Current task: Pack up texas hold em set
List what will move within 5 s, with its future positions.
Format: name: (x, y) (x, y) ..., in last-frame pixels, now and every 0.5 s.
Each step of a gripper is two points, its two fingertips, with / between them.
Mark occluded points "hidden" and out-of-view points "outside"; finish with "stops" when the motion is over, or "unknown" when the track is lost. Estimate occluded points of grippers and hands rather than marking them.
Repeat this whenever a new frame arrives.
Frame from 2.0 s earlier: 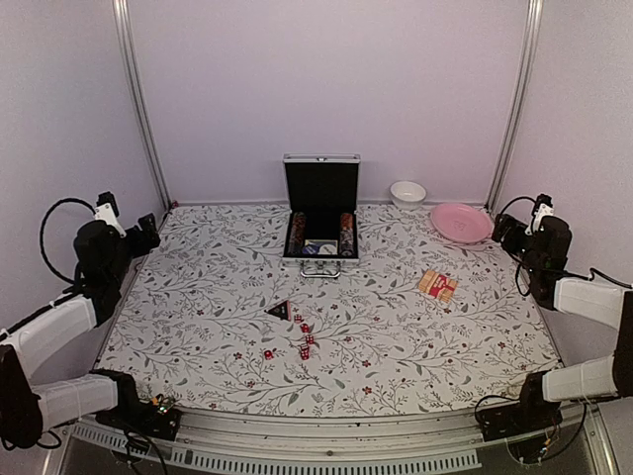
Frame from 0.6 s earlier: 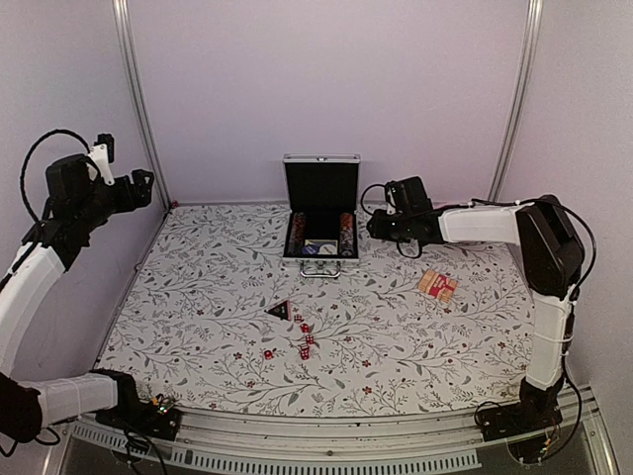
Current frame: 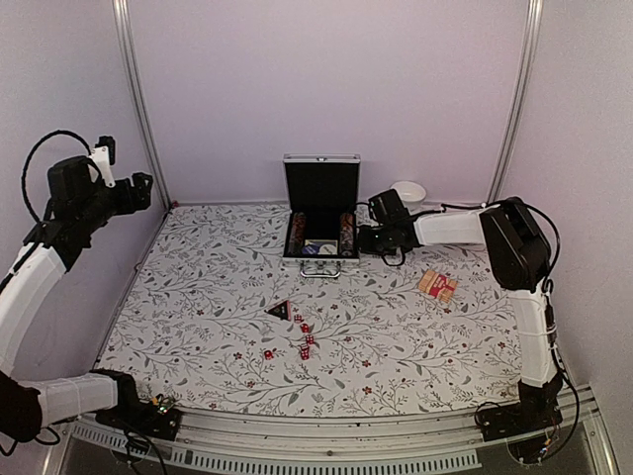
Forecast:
aluminum poker case: (321, 213) (321, 213) (321, 213) (325, 224) (330, 241) (333, 264) (333, 252) (332, 244) stops
robot's right gripper: (360, 244)/(366, 245) (357, 247)/(362, 247) (357, 247)/(358, 247) (362, 255)/(362, 255) (369, 274)/(369, 274) (371, 284)/(377, 284) (367, 267)/(379, 268) (360, 233)/(373, 234) (359, 224)/(372, 225) (361, 218)/(377, 219) (371, 210)/(391, 213)

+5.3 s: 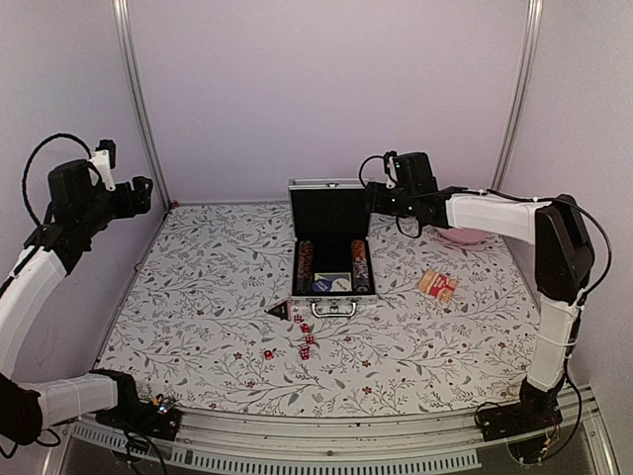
red and gold card deck: (437, 286) (437, 286) (437, 286) (437, 286) (437, 286) (437, 286) (437, 286) (435, 289) (427, 296) (420, 304) (399, 296)
robot's right gripper: (362, 196)/(382, 199) (360, 191)/(381, 196) (357, 190)/(379, 195) (357, 202)/(379, 206) (357, 203)/(381, 206) (386, 218)/(413, 220) (437, 250)/(463, 258) (424, 260)/(449, 267) (405, 281)/(431, 283) (396, 301)/(424, 295) (397, 301)/(419, 295)

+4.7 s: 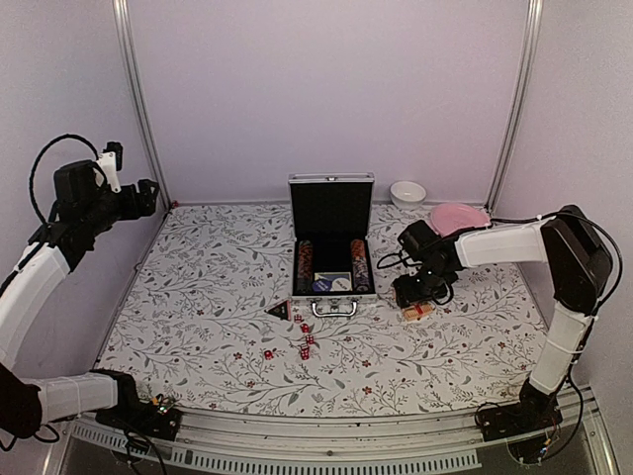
red and gold card deck: (416, 308) (381, 284) (331, 279) (291, 288) (288, 288) (290, 286) (282, 246) (279, 243) (280, 246) (282, 249) (308, 240)
robot's left gripper: (123, 190)/(158, 187) (149, 199)/(177, 192) (243, 263)/(252, 248) (278, 277)/(282, 264) (286, 278)/(289, 273) (286, 275)/(288, 272) (269, 236)/(269, 234) (267, 233)/(265, 232) (268, 234)/(266, 233) (267, 234)/(265, 235) (202, 194)/(216, 191)
robot's right gripper: (398, 302)/(422, 296) (393, 293)/(414, 285) (317, 284)/(333, 265) (284, 297)/(295, 274) (284, 299)/(295, 275) (288, 295)/(306, 264) (321, 236)/(338, 228) (304, 244)/(308, 241) (290, 249)/(292, 247) (290, 248)/(290, 248) (319, 241)/(323, 241)

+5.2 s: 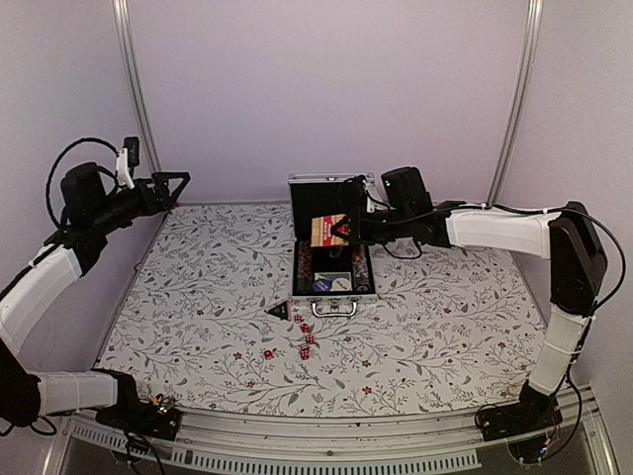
red and gold card deck: (332, 231) (335, 242) (334, 245) (332, 248) (332, 254) (336, 255) (338, 254) (337, 255) stops
robot's left gripper: (168, 182)/(189, 177) (155, 192)/(182, 189) (154, 196)/(181, 193) (154, 197)/(181, 193) (154, 197)/(181, 193) (154, 197)/(182, 193) (155, 199)/(182, 195) stops
robot's right gripper: (333, 232)/(337, 232) (335, 240)/(340, 241) (334, 245)/(339, 246) (332, 249)/(337, 250) (329, 246)/(344, 250) (334, 241)/(355, 245) (339, 244)/(358, 246) (339, 245)/(355, 247) stops

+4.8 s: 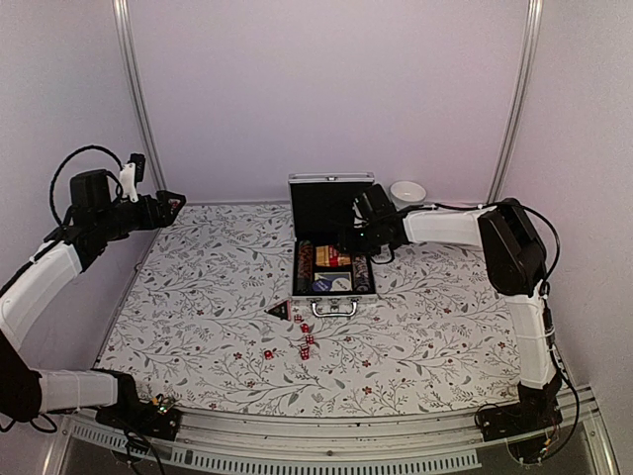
robot's left gripper: (157, 202)/(184, 199) (157, 202)/(184, 199) (157, 202)/(184, 199) (159, 204)/(186, 200) (188, 229)/(213, 225) (192, 253)/(219, 253) (181, 253)/(210, 256) stops
robot's right gripper: (336, 245)/(351, 247) (336, 248)/(351, 250) (330, 252)/(344, 253) (327, 247)/(345, 247) (322, 235)/(342, 233) (292, 313)/(311, 309) (292, 321)/(308, 318) (298, 329)/(310, 326) stops

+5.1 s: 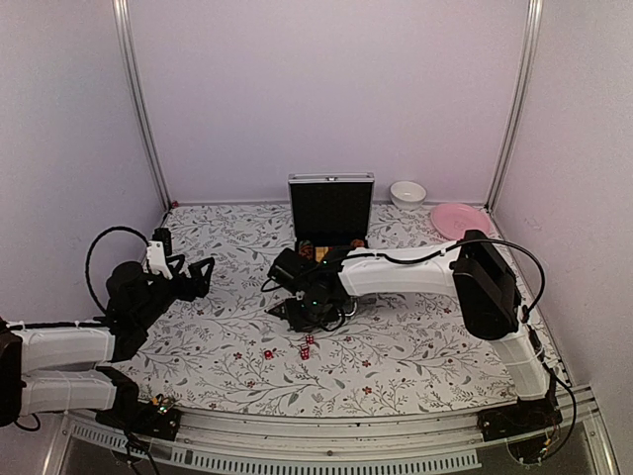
robot's right gripper: (302, 325)/(307, 325) (315, 287)/(320, 286) (328, 255)/(332, 255) (319, 259)/(323, 259) (316, 263)/(320, 263) (316, 265)/(320, 265) (318, 267)/(322, 267) (316, 267)/(325, 267) (316, 266)/(325, 266) (320, 259)/(325, 259) (329, 267)/(332, 267)

